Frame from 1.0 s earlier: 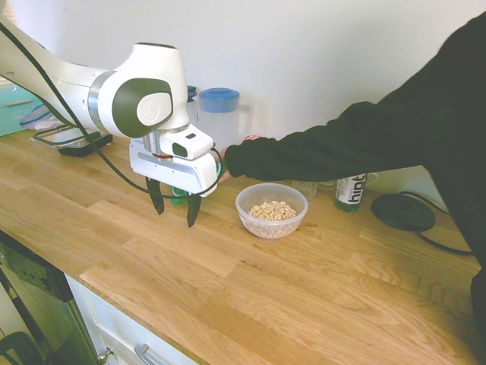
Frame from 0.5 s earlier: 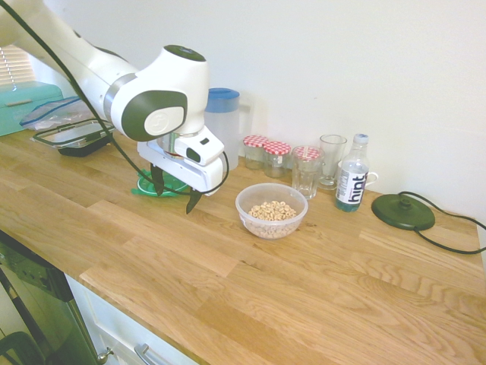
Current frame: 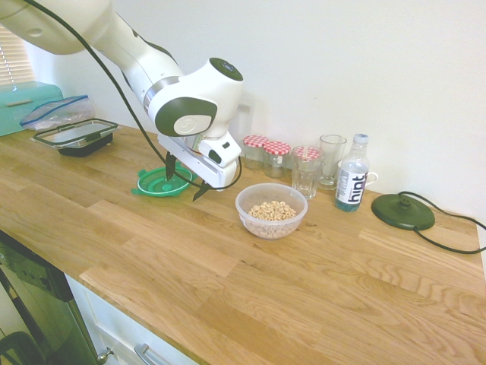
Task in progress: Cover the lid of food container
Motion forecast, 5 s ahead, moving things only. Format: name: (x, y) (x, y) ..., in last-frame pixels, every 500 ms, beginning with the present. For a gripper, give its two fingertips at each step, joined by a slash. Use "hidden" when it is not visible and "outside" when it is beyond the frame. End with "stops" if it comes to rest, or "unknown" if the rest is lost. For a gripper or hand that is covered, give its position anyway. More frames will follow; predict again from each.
green lid with white handle: (164, 182) (164, 182) (164, 181) (163, 181) (160, 180) (158, 179) (158, 176) (172, 160) (197, 153) (232, 153) (267, 153)
gripper: (196, 198)/(173, 179) (193, 197)/(173, 177) (185, 192)/(168, 171) (183, 192)/(168, 170) (181, 193)/(171, 177) (178, 193)/(174, 187) (171, 181)/(170, 180) (176, 145)/(175, 145) (219, 123)/(218, 123) (251, 98)/(250, 99) (270, 116)/(270, 117)

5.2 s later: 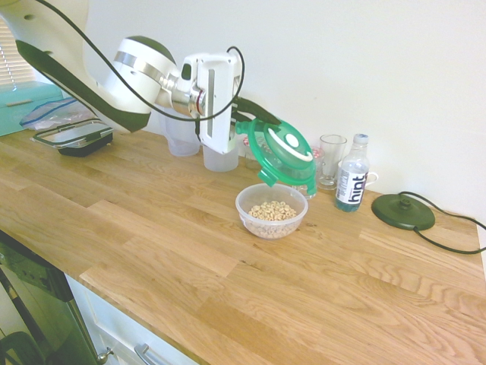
green lid with white handle: (281, 153) (279, 168) (277, 182) (273, 185) (269, 189) (269, 187) (268, 192) (264, 192) (256, 192) (250, 187) (255, 191)
clear plastic bowl of cereal: (271, 211) (271, 211) (271, 211) (270, 210) (268, 210) (267, 209) (266, 207) (265, 206) (258, 205) stops
gripper: (274, 122)/(274, 124) (273, 142)/(273, 143) (268, 156)/(267, 158) (261, 161)/(261, 162) (259, 165)/(259, 166) (259, 161)/(259, 162) (259, 165)/(259, 166) (257, 167)/(257, 174) (248, 166)/(243, 179) (244, 162)/(229, 180) (231, 155)/(213, 164)

